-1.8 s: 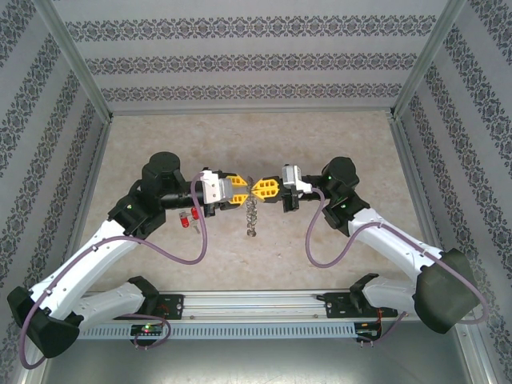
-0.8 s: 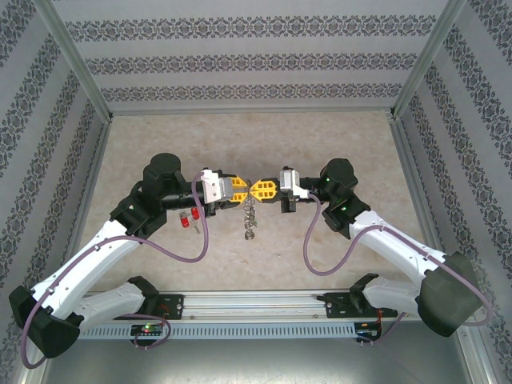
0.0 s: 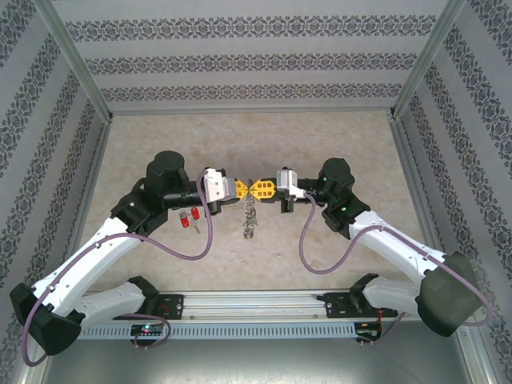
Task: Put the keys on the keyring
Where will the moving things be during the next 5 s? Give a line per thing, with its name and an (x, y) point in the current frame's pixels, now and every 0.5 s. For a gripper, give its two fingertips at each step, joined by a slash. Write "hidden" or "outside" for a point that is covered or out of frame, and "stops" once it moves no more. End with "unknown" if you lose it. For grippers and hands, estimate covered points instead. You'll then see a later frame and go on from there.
large metal keyring: (250, 210) (247, 210) (250, 221) (251, 222) (252, 219) (251, 216) (249, 218) stops
robot's left gripper: (247, 190)/(247, 191) (244, 197)/(244, 198) (247, 207)/(247, 208) (248, 207)/(248, 208) (248, 203)/(248, 208) (251, 200)/(252, 202) (250, 200)/(250, 204) (245, 206)/(246, 206) stops
robot's right gripper: (250, 191)/(250, 191) (259, 210)/(259, 199) (255, 211)/(255, 203) (253, 208)/(253, 207) (254, 206)/(254, 205) (252, 201)/(252, 201) (252, 201)/(252, 201) (247, 211)/(247, 203) (251, 218)/(250, 207) (251, 213)/(250, 203) (249, 210)/(249, 209)

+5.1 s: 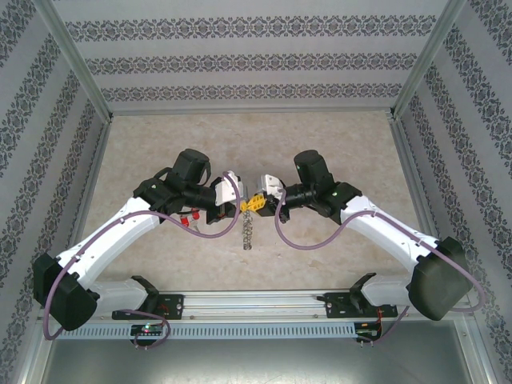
large metal keyring: (247, 220) (253, 213) (250, 218) (248, 220) (245, 219) (243, 219) (228, 209) (204, 196) (171, 179) (145, 167) (147, 177)
robot's left gripper: (247, 209)/(247, 209) (246, 197)/(247, 206) (247, 196)/(248, 207) (247, 201)/(247, 205) (246, 201)/(246, 202) (242, 201)/(242, 201) (228, 190)/(228, 191) (202, 179)/(202, 180) (149, 142)/(149, 142) (127, 153)/(128, 153) (131, 165)/(132, 165)
robot's right gripper: (248, 208)/(248, 208) (254, 199)/(254, 199) (253, 201)/(253, 201) (250, 203)/(250, 203) (248, 199)/(248, 199) (245, 204)/(245, 200) (245, 206)/(247, 192) (235, 218)/(236, 205) (209, 241)/(213, 227) (198, 233)/(199, 220) (191, 228)/(194, 216)

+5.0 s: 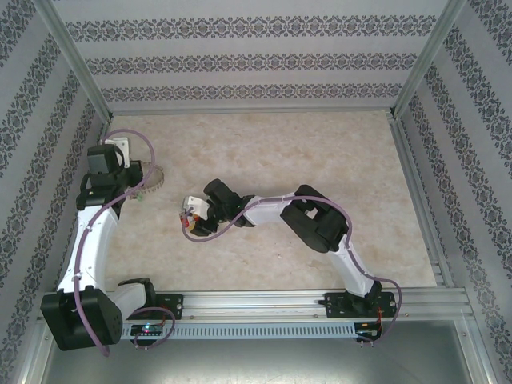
large metal keyring: (147, 177) (152, 180) (158, 182) (163, 181) (169, 179) (170, 180) (174, 179) (202, 191) (236, 207) (256, 212) (260, 214)
key with red tag: (194, 220) (203, 230) (211, 239) (224, 243) (237, 246) (239, 247) hidden hidden (281, 216) (271, 217) (267, 212)
robot's left gripper: (131, 165)/(132, 165) (137, 168)/(138, 168) (141, 168)/(142, 168) (146, 167)/(146, 167) (155, 166)/(156, 166) (159, 165)/(159, 165) (159, 164)/(160, 164) (209, 175)/(209, 176) (245, 198)/(245, 199) (253, 198)/(253, 199) (256, 197)/(256, 197)
robot's right gripper: (191, 228)/(194, 216) (200, 233)/(201, 225) (213, 239)/(214, 231) (242, 245)/(244, 236) (246, 239)/(248, 227) (246, 244)/(246, 237) (248, 236)/(248, 236) (264, 207)/(264, 207) (281, 210)/(281, 210) (272, 214)/(272, 214) (268, 206)/(268, 206)

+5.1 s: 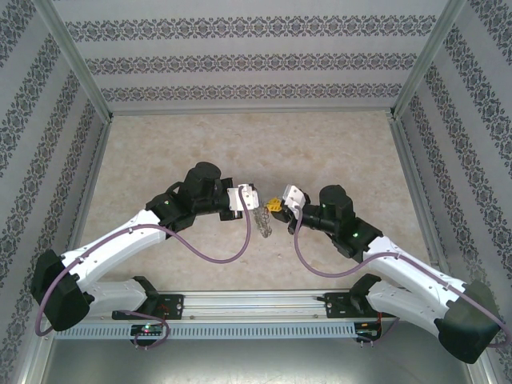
key with red tag: (266, 211) (264, 209) (262, 206) (263, 205) (264, 204) (265, 203) (266, 203) (266, 202) (265, 200) (266, 198) (268, 196)
robot's right gripper: (268, 205)/(268, 205) (265, 203)/(265, 203) (260, 200)/(260, 200) (261, 199)/(261, 199) (263, 199)/(263, 198) (267, 195)/(267, 195) stops

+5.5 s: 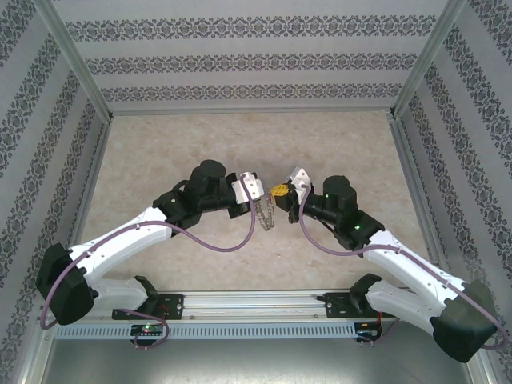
large metal keyring: (265, 205) (266, 202) (268, 201) (270, 204) (273, 207) (275, 211) (276, 215) (276, 220) stops
key with red tag: (270, 194) (274, 188) (277, 185) (279, 192) (280, 200) (282, 206) (281, 208) (281, 210) (282, 212) (285, 214) (287, 214)
robot's left gripper: (263, 192)/(263, 192) (265, 189)/(266, 190) (272, 187)/(272, 188) (274, 190)/(274, 191) (277, 195)/(277, 195) (278, 199)/(278, 199) (279, 203)/(279, 203) (280, 204)/(280, 205) stops
robot's right gripper: (272, 191)/(272, 191) (271, 192)/(271, 192) (274, 196)/(276, 192) (288, 200)/(291, 191) (288, 198)/(290, 190) (287, 198)/(288, 193) (287, 204)/(289, 193) (286, 208)/(288, 195) (284, 208)/(285, 196) (291, 210)/(294, 195) (287, 207)/(288, 197)

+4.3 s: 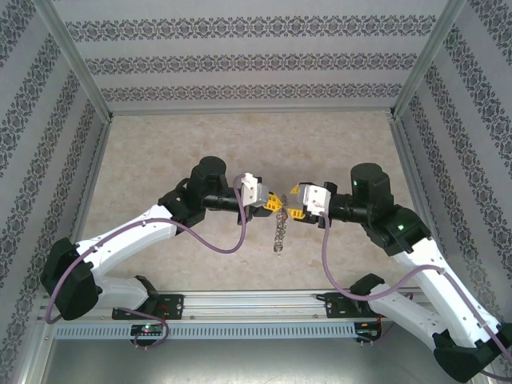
large metal keyring: (281, 224) (278, 220) (281, 221) (283, 222) (282, 225) (278, 226) (276, 225) (276, 215) (269, 202) (263, 202) (263, 206)
key with red tag: (284, 214) (286, 214) (289, 213) (292, 212) (288, 217) (284, 224) (282, 223) (282, 209) (271, 195) (260, 193) (259, 196)
robot's left gripper: (282, 206)/(282, 207) (282, 206)/(282, 207) (284, 205)/(284, 206) (284, 205)/(284, 206) (283, 208)/(283, 208) (282, 211)/(282, 212) (281, 205)/(281, 214) (256, 183)/(260, 202) (253, 186)/(258, 204) (250, 181)/(254, 197) (247, 183)/(249, 196)
robot's right gripper: (288, 209)/(291, 194) (288, 208)/(290, 196) (285, 207)/(286, 198) (290, 214)/(292, 200) (286, 213)/(288, 202) (285, 212)/(285, 208) (284, 212)/(284, 212) (285, 200)/(285, 200) (277, 188)/(277, 188) (260, 185)/(260, 185) (261, 193)/(261, 193)

